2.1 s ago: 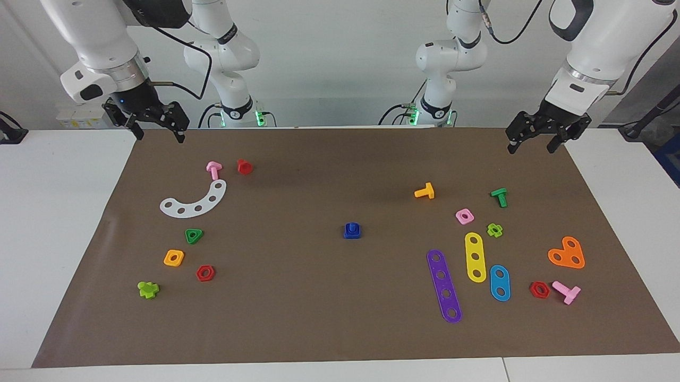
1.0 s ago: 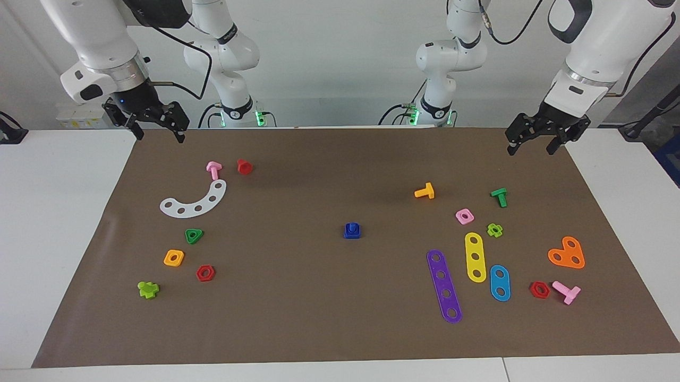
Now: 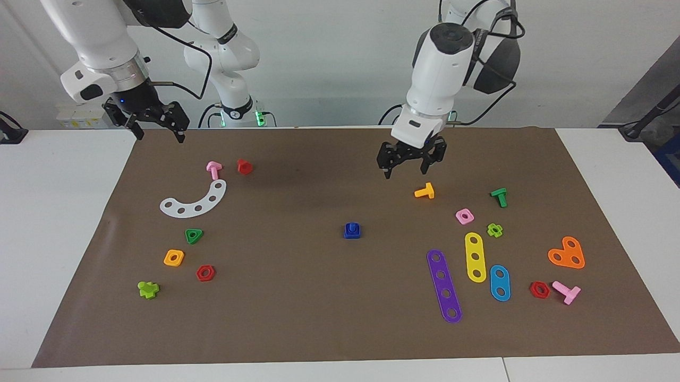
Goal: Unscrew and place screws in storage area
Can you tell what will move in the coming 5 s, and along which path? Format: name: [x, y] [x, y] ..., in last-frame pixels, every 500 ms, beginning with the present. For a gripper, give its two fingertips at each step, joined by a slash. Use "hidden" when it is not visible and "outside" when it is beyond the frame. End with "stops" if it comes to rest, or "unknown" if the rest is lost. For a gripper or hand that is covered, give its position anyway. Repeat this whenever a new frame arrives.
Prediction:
robot's left gripper: [391, 175]/[424, 170] [349, 206]/[381, 201] [341, 226]/[371, 222] [339, 234]/[368, 231] [338, 235]/[367, 232] [339, 233]/[367, 232] [339, 232]/[366, 232] [339, 231]/[364, 231] stops

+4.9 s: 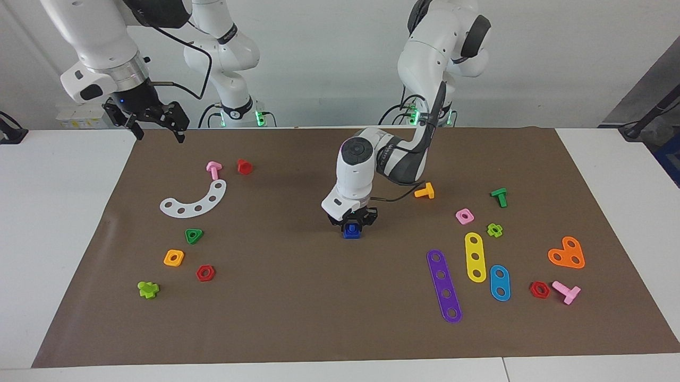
blue square nut: [352, 229] [352, 229] [352, 228] [352, 227] [352, 227] [352, 226] [351, 224] [351, 222] [360, 220] [406, 228] [434, 231]
robot's left gripper: [343, 229]/[360, 229] [343, 229]/[360, 229] [343, 230]/[360, 229] [343, 230]/[359, 230] [344, 230]/[358, 230] [343, 229]/[358, 229] [344, 227]/[358, 227] [342, 222]/[357, 222] [348, 221]/[363, 220] [401, 224]/[418, 225] [433, 234]/[449, 237]
robot's right gripper: [141, 136]/[180, 139] [141, 136]/[180, 139] [141, 136]/[180, 139] [141, 136]/[180, 139] [141, 136]/[180, 139] [141, 136]/[180, 139] [141, 136]/[180, 139] [141, 136]/[180, 139] [141, 136]/[180, 139] [141, 136]/[180, 139] [166, 145]/[205, 146]

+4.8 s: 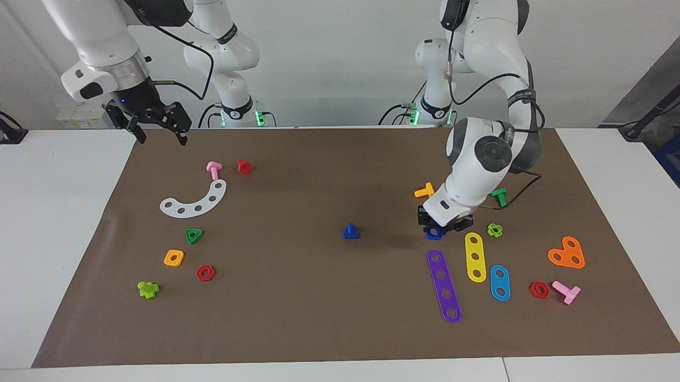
blue triangular-head screw: [351, 231] [351, 231] [351, 231] [351, 231] [351, 231] [351, 231] [349, 232] [348, 233] [301, 234] [227, 231] [214, 231]
robot's left gripper: [426, 229]/[442, 231] [428, 227]/[442, 230] [423, 220]/[451, 227] [474, 205]/[507, 209] [516, 186]/[551, 187] [527, 162]/[565, 161] [525, 151]/[563, 150] [523, 142]/[561, 141] [523, 143]/[560, 142] [529, 144]/[565, 142] [529, 144]/[565, 142]
robot's right gripper: [143, 139]/[182, 141] [219, 159]/[256, 159] [303, 201]/[337, 202] [335, 224]/[365, 224] [343, 234]/[369, 233] [344, 234]/[360, 233] [344, 234]/[356, 233] [346, 235]/[352, 235] [299, 236]/[306, 236] [217, 230]/[224, 230] [207, 233]/[214, 232]

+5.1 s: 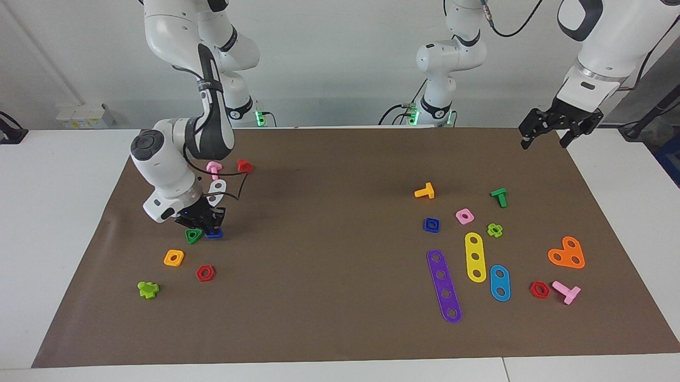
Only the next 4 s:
robot's right gripper: [208, 233]/[215, 232] [216, 237]/[222, 236] [203, 235]/[229, 232] [160, 183]/[197, 183] [147, 142]/[182, 146] [128, 129]/[166, 133] stops

